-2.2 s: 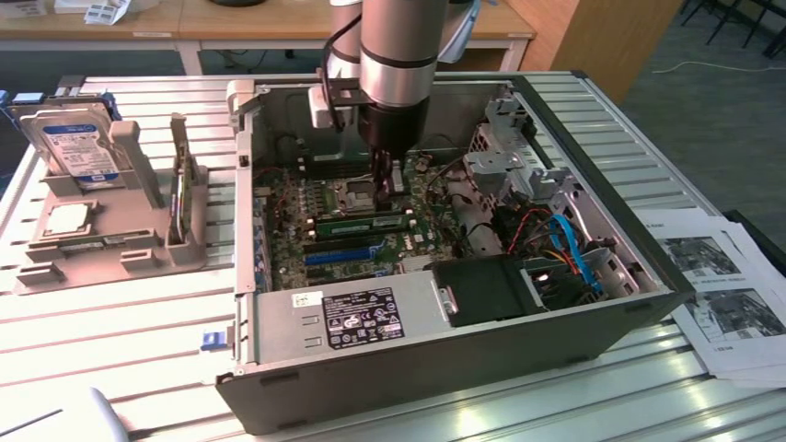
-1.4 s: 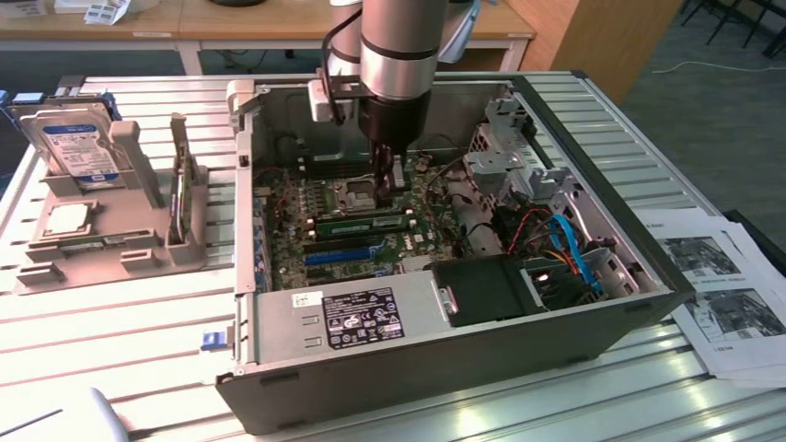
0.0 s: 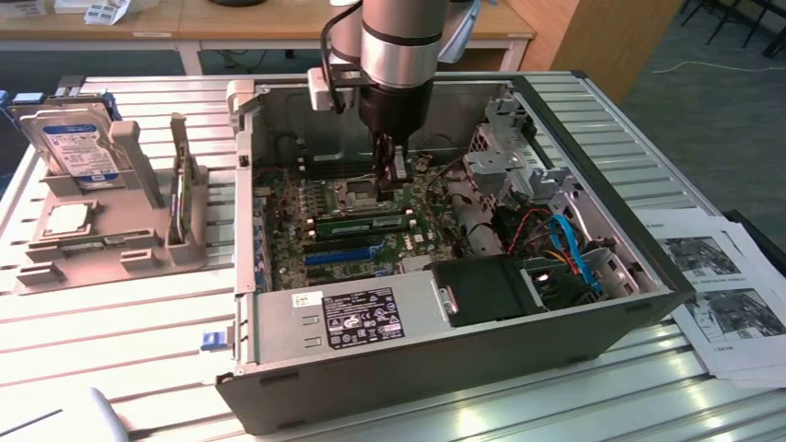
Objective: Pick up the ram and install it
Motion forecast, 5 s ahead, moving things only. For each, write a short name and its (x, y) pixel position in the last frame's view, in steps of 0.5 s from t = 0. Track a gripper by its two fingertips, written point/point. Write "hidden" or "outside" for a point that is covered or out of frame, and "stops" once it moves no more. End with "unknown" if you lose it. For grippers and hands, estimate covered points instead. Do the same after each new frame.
black robot gripper: (386, 200)/(386, 196) (386, 197)/(386, 194) (386, 195)/(386, 191) (386, 190)/(386, 187) (387, 187)/(387, 183) stops

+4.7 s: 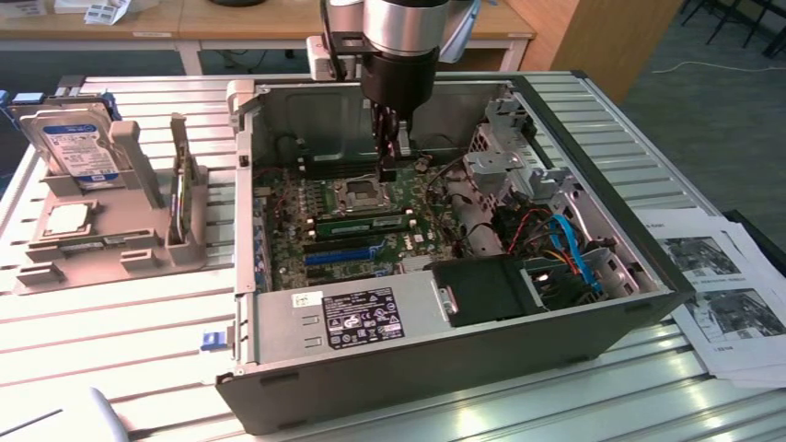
black robot gripper: (387, 182)/(387, 178) (390, 182)/(390, 178) (396, 181)/(396, 178) (405, 180)/(405, 177) (409, 180)/(409, 176) (412, 180)/(412, 176) (415, 180)/(415, 176) (415, 181)/(415, 178) (414, 184)/(414, 180) stops

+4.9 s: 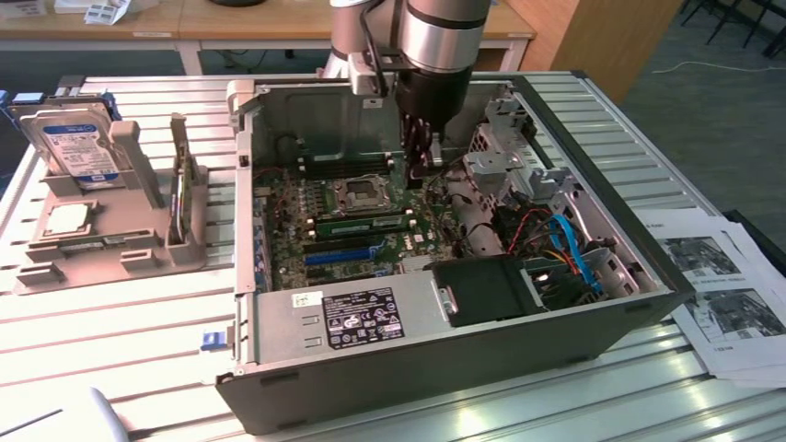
black robot gripper: (414, 188)/(414, 184) (413, 192)/(413, 188) (413, 195)/(413, 191) (412, 198)/(412, 194) (412, 201)/(412, 197) (411, 204)/(411, 200) (411, 207)/(411, 203) stops

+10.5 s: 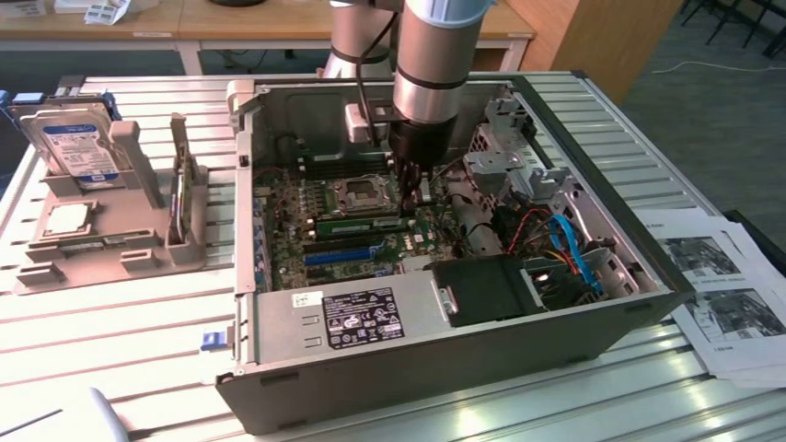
black robot gripper: (407, 217)/(407, 214) (407, 219)/(407, 215) (407, 217)/(407, 214) (407, 215)/(407, 211) (407, 214)/(407, 210) (403, 214)/(403, 210) (399, 214)/(399, 210) (391, 215)/(391, 211) (383, 216)/(383, 212) (375, 217)/(375, 213) (367, 218)/(367, 214)

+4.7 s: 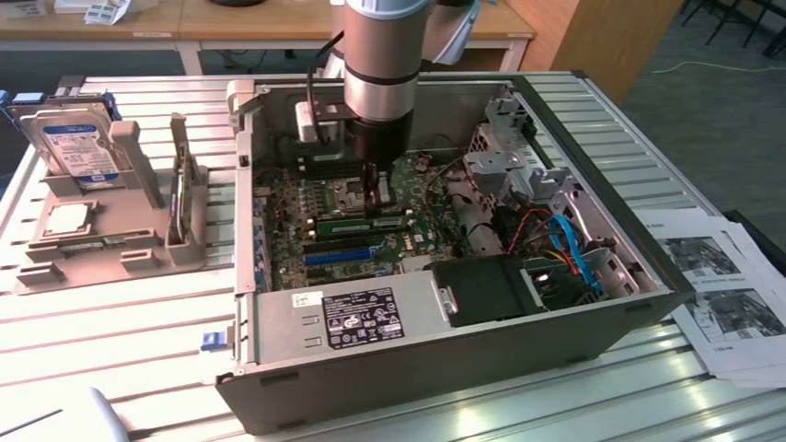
black robot gripper: (372, 217)/(372, 214) (364, 218)/(364, 214) (358, 219)/(358, 215) (354, 220)/(354, 216) stops

